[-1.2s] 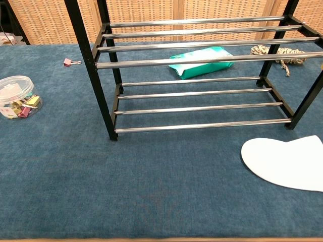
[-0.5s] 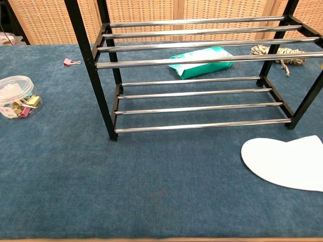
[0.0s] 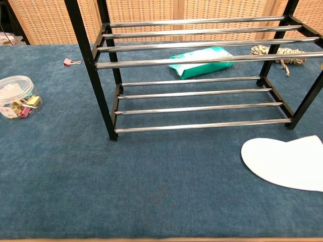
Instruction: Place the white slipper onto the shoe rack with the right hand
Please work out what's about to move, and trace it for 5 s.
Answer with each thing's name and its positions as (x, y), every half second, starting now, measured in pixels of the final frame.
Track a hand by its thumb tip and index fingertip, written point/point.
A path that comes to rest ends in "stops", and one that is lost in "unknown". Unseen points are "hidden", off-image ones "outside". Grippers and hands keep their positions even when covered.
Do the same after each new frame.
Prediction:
white slipper: (310, 167) (310, 167) (310, 168) (305, 173) (304, 165) (289, 158) (267, 153) (246, 137) (232, 126) (227, 120) (222, 116)
five-fingered robot hand: outside (322, 151)/(295, 123) (322, 164)/(287, 140) (318, 162)/(282, 149) (303, 146)/(285, 143) (276, 130)/(264, 127) (253, 120)/(243, 118) (235, 106)/(227, 105) (225, 97)/(219, 96) (220, 92)/(215, 92) (216, 88)/(211, 88)

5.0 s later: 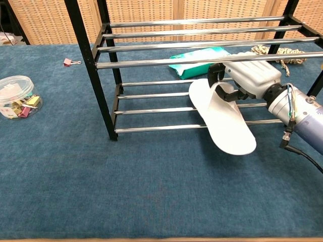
white slipper: (222, 116) (218, 113) (216, 110) (215, 105) (216, 99) (217, 102) stops
five-fingered robot hand: (216, 88)/(211, 88) (213, 86)/(209, 86) (212, 85)/(209, 85) (213, 81)/(211, 82) (216, 82)/(215, 80) (214, 90)/(212, 81) (215, 96)/(207, 76) (217, 100)/(202, 69) (225, 115)/(203, 82) (288, 149)/(252, 120) outside

